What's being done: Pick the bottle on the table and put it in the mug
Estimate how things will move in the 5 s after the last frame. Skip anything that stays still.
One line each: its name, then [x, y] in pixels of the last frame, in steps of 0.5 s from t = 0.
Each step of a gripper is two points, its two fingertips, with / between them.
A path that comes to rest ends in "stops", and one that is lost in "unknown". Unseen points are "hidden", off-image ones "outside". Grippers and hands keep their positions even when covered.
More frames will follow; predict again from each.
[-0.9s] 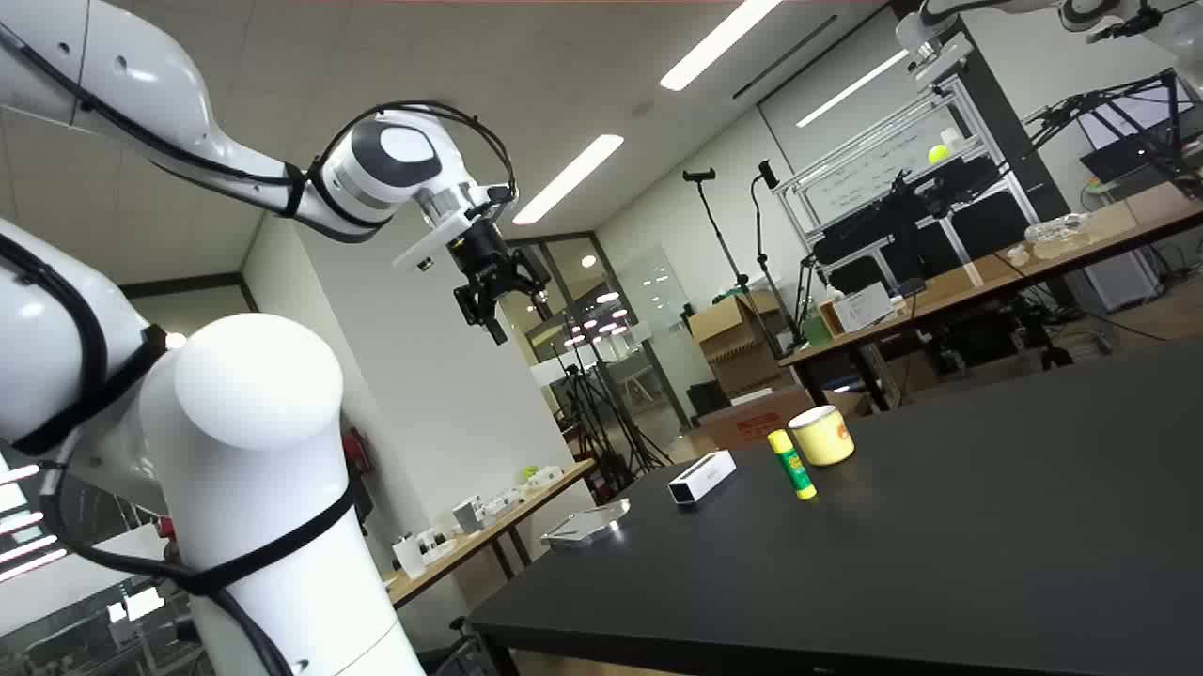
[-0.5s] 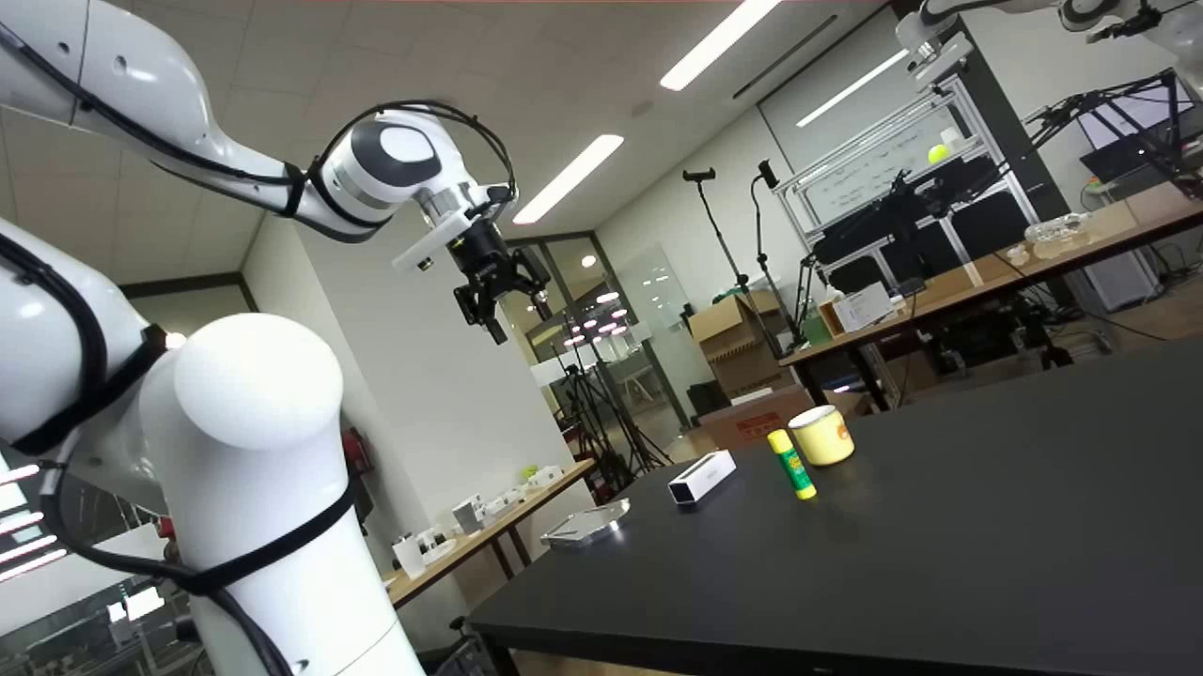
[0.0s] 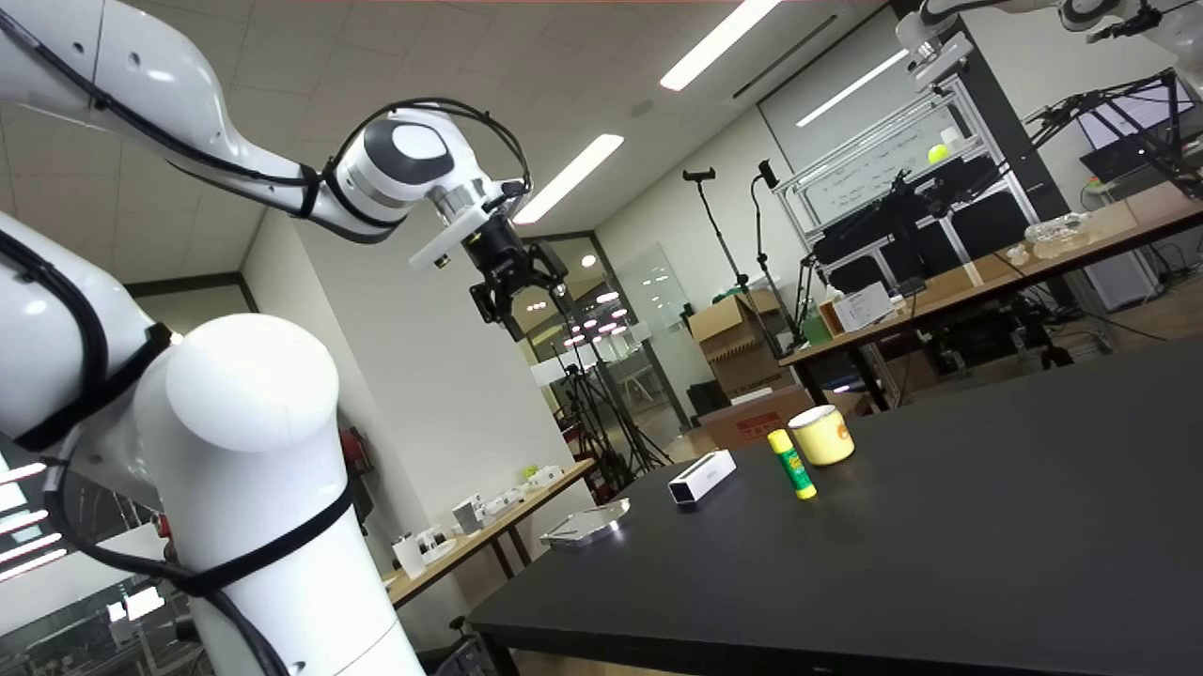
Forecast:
gripper: [565, 312]/[522, 337] [664, 295]/[614, 327] [722, 318]/[666, 342] [723, 317]/[667, 341] [761, 320]/[707, 346] [788, 352]/[742, 380] [792, 390]/[748, 415] [804, 413]/[759, 436] [806, 427]/[760, 448] [797, 442]/[764, 455] [792, 438]/[775, 445]

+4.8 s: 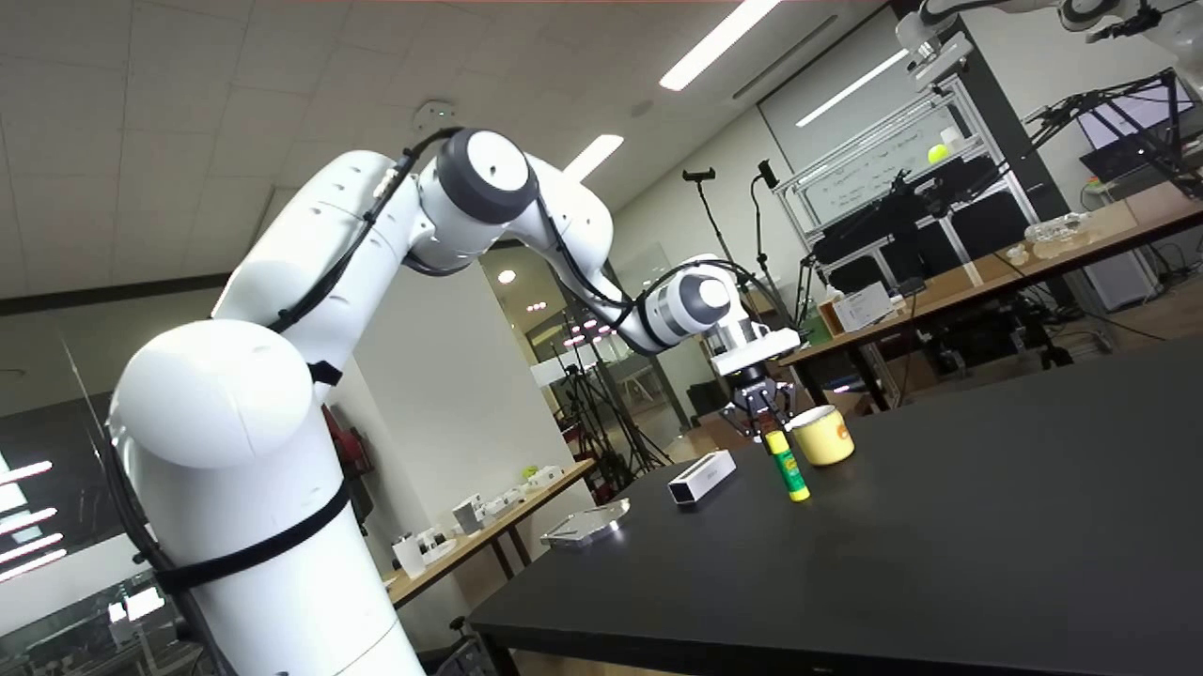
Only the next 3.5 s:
green and yellow glue stick bottle: [788, 466] [794, 408] [798, 363] [796, 364] [800, 392] [810, 417] [815, 424] [818, 428]
gripper: [790, 445]/[772, 452] [797, 406]/[781, 414] [797, 335]/[781, 345] [794, 344]/[779, 354] [797, 374]/[783, 383] [809, 399]/[794, 407] [812, 396]/[784, 409] [801, 358]/[759, 379]

